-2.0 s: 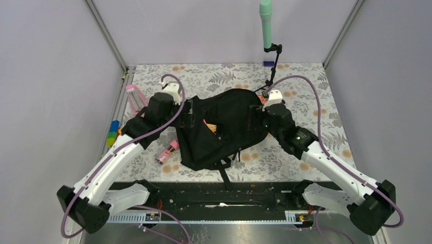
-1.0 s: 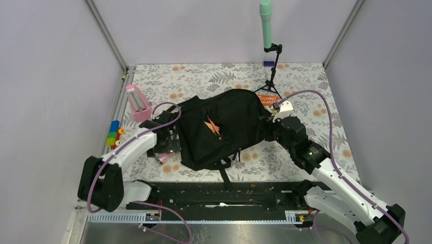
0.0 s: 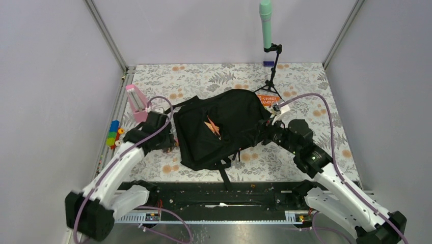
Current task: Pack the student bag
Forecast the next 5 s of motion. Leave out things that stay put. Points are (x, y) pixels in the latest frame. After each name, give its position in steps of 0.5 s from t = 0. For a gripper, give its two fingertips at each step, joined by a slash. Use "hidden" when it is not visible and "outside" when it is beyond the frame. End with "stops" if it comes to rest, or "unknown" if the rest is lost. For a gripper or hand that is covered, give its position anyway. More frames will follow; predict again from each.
pink-capped pencil tube: (167, 146) (164, 154) (161, 158) (163, 150) (163, 150) (163, 150) (173, 145) (196, 142) (211, 146) (221, 144) (232, 137)
robot's left gripper: (163, 145)/(173, 143) (186, 136)/(187, 137) (165, 147)/(183, 142) (151, 155)/(165, 140) (151, 158)/(162, 142) (159, 155)/(164, 148) (164, 143)/(169, 138) (196, 138)/(201, 140) (217, 145)/(221, 150) (217, 142)/(221, 147) (213, 130)/(225, 141)
robot's right gripper: (241, 132)/(254, 126) (217, 145)/(225, 143) (204, 164)/(212, 153) (202, 164)/(209, 151) (203, 167)/(209, 153) (204, 168)/(209, 154) (209, 159)/(219, 149) (211, 142)/(224, 138) (213, 137)/(224, 134) (209, 139)/(215, 137) (224, 131)/(232, 130)

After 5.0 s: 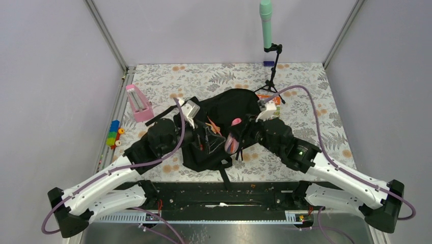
pink-capped pencil tube: (234, 136) (236, 121) (229, 123) (221, 126) (215, 128) (214, 129) (214, 130) (214, 131) (215, 132) hidden hidden
robot's left gripper: (210, 126)/(225, 137) (189, 115)/(208, 114) (196, 116)/(207, 116) (204, 122)/(205, 121) (205, 122)/(206, 122) (205, 121)/(206, 121) (206, 121)/(206, 121) (204, 123)/(205, 123) (200, 123)/(211, 122) (209, 124)/(222, 133) (215, 132)/(222, 137)
robot's right gripper: (229, 128)/(237, 127) (232, 114)/(240, 113) (214, 106)/(222, 105) (207, 114)/(214, 114) (209, 126)/(216, 127) (207, 127)/(218, 127) (212, 126)/(219, 125) (203, 126)/(204, 126) (209, 128)/(220, 125) (236, 139)/(248, 133) (239, 149)/(249, 141)

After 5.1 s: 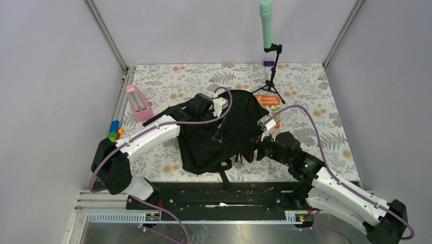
robot's left gripper: (215, 133)/(221, 137) (218, 136)/(219, 136) (221, 132)/(221, 133) (221, 132)/(221, 132) (219, 130)/(219, 130) (214, 125)/(214, 126) (208, 119)/(209, 119) (200, 110)/(201, 110) (206, 109)/(206, 109) stops
robot's right gripper: (238, 150)/(247, 142) (236, 150)/(245, 143) (225, 153)/(235, 144) (219, 147)/(229, 140) (224, 142)/(224, 142) (226, 145)/(226, 145) (229, 147)/(229, 147) (232, 149)/(232, 149) (223, 144)/(234, 136) (215, 139)/(224, 132) (222, 134)/(222, 134)

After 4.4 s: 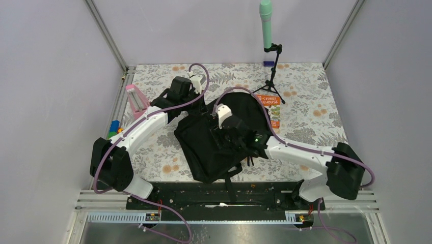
robot's left gripper: (207, 110)/(207, 110) (207, 110)/(207, 110) (207, 112)/(207, 112) (204, 106)/(205, 106) (202, 106)/(204, 106) (199, 120)/(207, 116) (204, 118)/(209, 114) (205, 120)/(210, 115) (205, 122)/(210, 118) stops
robot's right gripper: (214, 138)/(225, 130) (222, 134)/(222, 134) (226, 135)/(226, 135) (227, 135)/(227, 135) (229, 137)/(229, 137) stops

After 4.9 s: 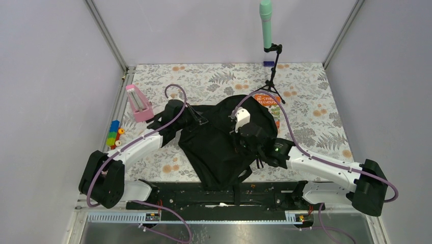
black backpack: (227, 140) (228, 140) (229, 140) (229, 140) (229, 140) (229, 140) (228, 140) (227, 137) (213, 131) (206, 132) (209, 133)
robot's left gripper: (206, 120)/(206, 120) (206, 119)/(206, 119) (199, 115)/(208, 112) (211, 119)/(228, 127) (201, 142)/(220, 144) (181, 154)/(197, 147) (193, 155)/(198, 151) (190, 144)/(191, 144) (168, 113)/(169, 113) (155, 117)/(170, 109) (178, 133)/(195, 132)
robot's right gripper: (230, 138)/(230, 138) (231, 138)/(231, 138) (230, 139)/(232, 137) (248, 133)/(265, 129) (263, 149)/(280, 153) (260, 143)/(272, 147) (260, 142)/(269, 145) (262, 140)/(262, 140) (235, 143)/(235, 143) (226, 152)/(236, 148) (222, 174)/(228, 170)

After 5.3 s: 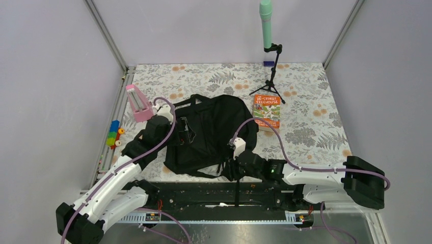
robot's left gripper: (178, 134)/(194, 133) (179, 135)/(195, 135) (199, 141)/(213, 148) (215, 149)/(228, 160) (223, 148)/(235, 159) (230, 151)/(232, 153) (233, 152)/(234, 152) (235, 153)/(235, 153) (235, 156)/(235, 156) (233, 158)/(233, 159) (232, 160)/(232, 161)
robot's right gripper: (221, 173)/(226, 170) (224, 171)/(224, 171) (240, 159)/(240, 159) (244, 156)/(244, 156) (248, 154)/(248, 154) (251, 150)/(251, 150) (257, 144)/(257, 144) (259, 135)/(259, 135) (260, 128)/(260, 128) (256, 119)/(256, 119) (251, 109)/(251, 109)

